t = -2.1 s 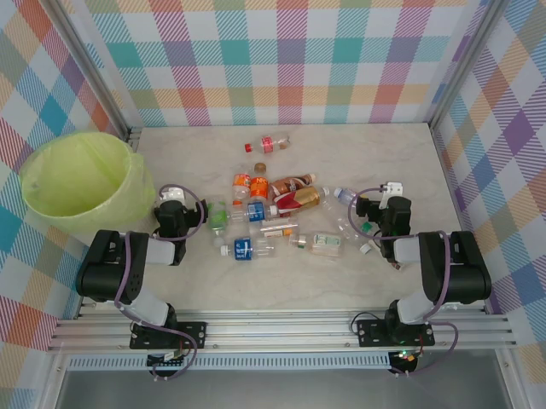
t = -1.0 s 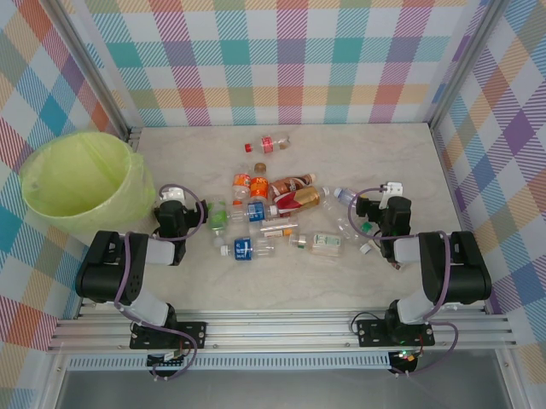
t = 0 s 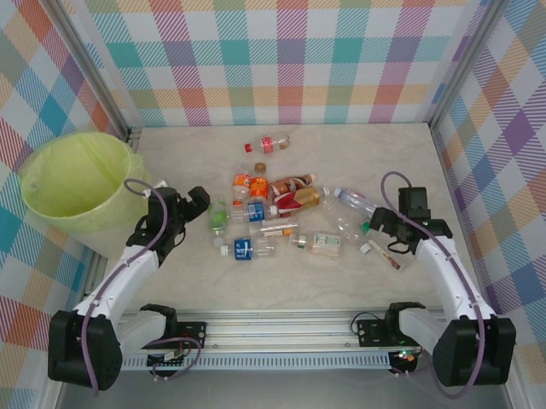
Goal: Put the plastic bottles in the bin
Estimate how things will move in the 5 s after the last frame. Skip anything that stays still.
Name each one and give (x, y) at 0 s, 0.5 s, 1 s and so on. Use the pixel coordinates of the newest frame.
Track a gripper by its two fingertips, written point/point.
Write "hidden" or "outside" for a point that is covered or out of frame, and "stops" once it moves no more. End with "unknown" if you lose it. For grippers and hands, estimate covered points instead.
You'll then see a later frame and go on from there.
clear square bottle with green neck: (388, 248) (388, 248) (388, 248) (385, 247) (381, 246) (383, 244) (390, 237) (348, 219) (303, 223) (290, 210) (278, 196)
robot's left gripper: (171, 206)/(194, 188) (184, 216)/(204, 197) (189, 220)/(209, 202) (189, 221)/(210, 203) (190, 221)/(212, 204) (194, 221)/(215, 204) (207, 215)/(228, 201) (237, 202)/(259, 199) (275, 202)/(298, 210) (279, 217)/(297, 224) (262, 202)/(278, 207)
robot's right gripper: (381, 219)/(412, 230) (372, 230)/(403, 237) (364, 222)/(388, 220) (360, 219)/(381, 216) (362, 222)/(380, 218) (366, 222)/(378, 219) (379, 200)/(392, 199) (346, 175)/(355, 179) (308, 182)/(317, 188) (295, 180)/(303, 185) (294, 167)/(312, 176)

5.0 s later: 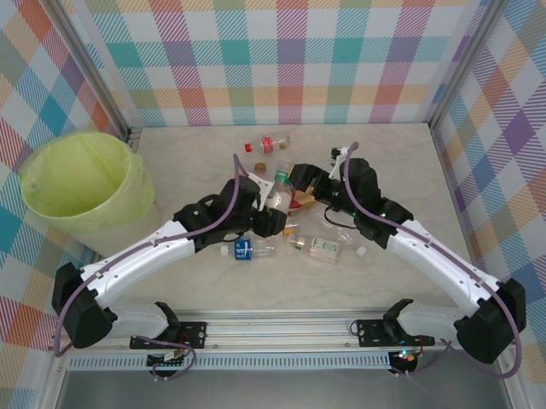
clear square bottle with green neck: (278, 196) (167, 157) (56, 118) (65, 160) hidden hidden hidden hidden hidden hidden hidden
robot's left gripper: (263, 203)/(279, 208) (151, 137)/(171, 132) (59, 149)/(75, 137) (67, 180)/(78, 166) (67, 191)/(86, 165) (83, 171)/(110, 142) (150, 169)/(178, 148) (192, 215)/(222, 207) (199, 222)/(228, 216) (202, 221)/(228, 218) (208, 219)/(224, 218)
robot's right gripper: (293, 168)/(312, 177) (320, 177)/(343, 191) (325, 184)/(347, 200) (329, 184)/(352, 200) (330, 187)/(354, 203) (331, 187)/(354, 204) (336, 196)/(358, 214) (339, 199)/(362, 214) (324, 204)/(353, 208) (315, 202)/(344, 204) (315, 202)/(343, 204)

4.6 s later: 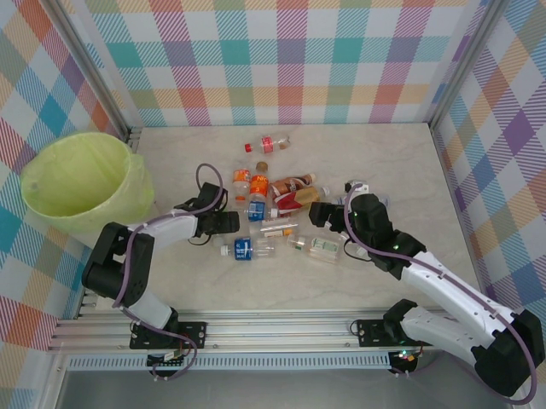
green-label bottle: (218, 220) (215, 211) (211, 190) (186, 147) (124, 135) (77, 141) hidden hidden hidden hidden hidden
robot's left gripper: (205, 219)/(229, 216) (207, 218)/(222, 217) (196, 193)/(212, 189) (178, 151)/(196, 147) (93, 135)/(113, 124) (59, 166)/(74, 151) (77, 184)/(86, 168) (98, 187)/(106, 168) (103, 188)/(115, 163) (105, 172)/(122, 145) (121, 157)/(144, 133)
robot's right gripper: (315, 202)/(344, 204) (312, 202)/(341, 204) (292, 201)/(316, 195) (290, 199)/(313, 192) (297, 197)/(321, 190) (297, 197)/(321, 192) (298, 197)/(322, 193) (300, 196)/(324, 194) (314, 194)/(340, 197) (346, 204)/(371, 219) (342, 226)/(372, 234)

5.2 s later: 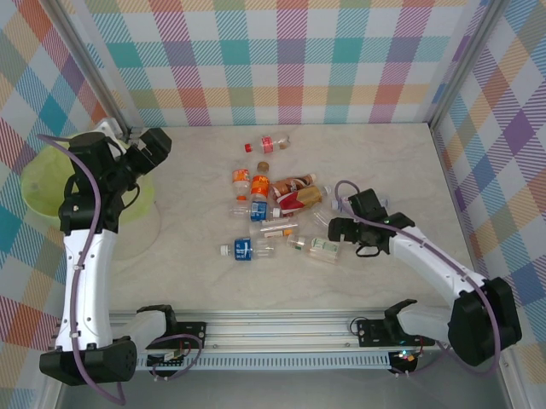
clear unlabelled bottle with white cap: (336, 229) (336, 229) (336, 227) (326, 218) (317, 209) (296, 207) (273, 207) (250, 196) (226, 171) (201, 146) (154, 124)
robot's left gripper: (129, 154)/(154, 132) (169, 154)/(192, 137) (189, 174)/(212, 159) (192, 191)/(215, 175) (209, 189)/(227, 174) (236, 183)/(253, 175) (242, 180)/(259, 174) (252, 182)/(262, 180) (247, 180)/(256, 176) (206, 142)/(220, 137) (146, 112)/(162, 105)
robot's right gripper: (336, 229)/(367, 232) (332, 232)/(360, 230) (331, 232)/(350, 229) (332, 232)/(350, 228) (321, 217)/(338, 213) (290, 214)/(305, 211) (263, 213)/(274, 209) (253, 217)/(263, 212) (255, 210)/(274, 200) (289, 194)/(315, 189) (300, 190)/(328, 190)

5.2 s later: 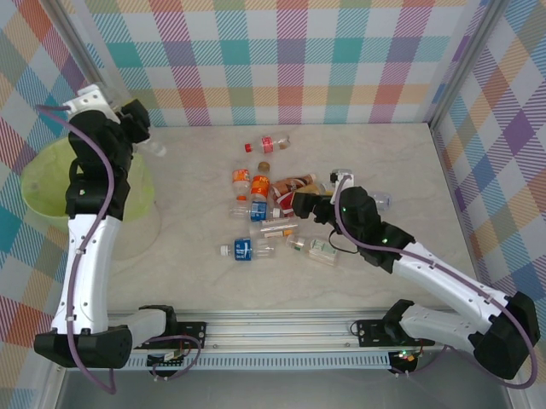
clear unlabelled bottle with white cap: (122, 118) (58, 136) hidden hidden hidden hidden hidden hidden hidden hidden hidden
blue-label bottle: (248, 249) (248, 249) (248, 249) (248, 249) (248, 249) (248, 249) (248, 249) (248, 249) (248, 249) (248, 250) (236, 235)
robot's left gripper: (102, 111)/(120, 100) (24, 144)/(40, 129) (21, 178)/(35, 162) (18, 192)/(43, 162) (66, 161)/(93, 132) (169, 133)/(199, 117) (227, 188)/(257, 179) (216, 241)/(237, 218) (234, 259)/(240, 228) (244, 260)/(246, 238) (235, 235)/(240, 219)
robot's right gripper: (298, 192)/(326, 192) (290, 189)/(317, 190) (284, 190)/(311, 192) (282, 190)/(310, 191) (282, 190)/(309, 192) (289, 190)/(317, 192) (311, 197)/(338, 204) (318, 206)/(346, 213) (323, 210)/(351, 216) stops

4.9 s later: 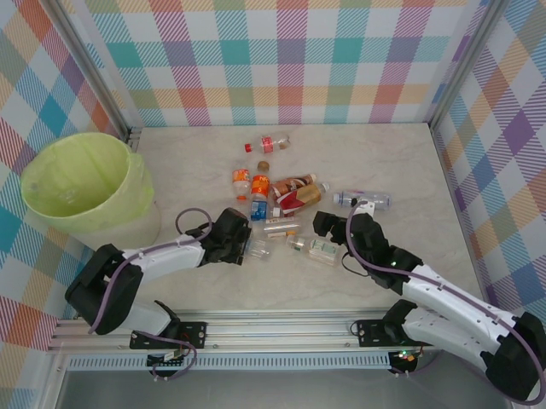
blue-label bottle: (246, 246) (197, 190) hidden hidden hidden hidden hidden (101, 198) stops
square bottle with white label: (315, 249) (315, 249) (315, 249) (315, 249) (315, 249) (315, 249) (315, 250) (314, 252) (313, 256) (315, 254) (303, 239)
robot's left gripper: (240, 245)/(244, 228) (187, 187)/(200, 174) (101, 140)/(121, 126) (29, 155)/(47, 135) (49, 184)/(65, 165) (70, 182)/(91, 157) (112, 159)/(137, 134) (181, 178)/(205, 163) (190, 180)/(210, 166) (197, 185)/(216, 172) (225, 202)/(243, 190)
robot's right gripper: (321, 212)/(350, 217) (317, 208)/(346, 214) (312, 203)/(340, 209) (308, 203)/(336, 209) (310, 203)/(340, 207) (315, 203)/(345, 209) (307, 226)/(337, 223) (304, 255)/(331, 244) (305, 264)/(330, 257) (312, 267)/(330, 262) (291, 255)/(306, 249)

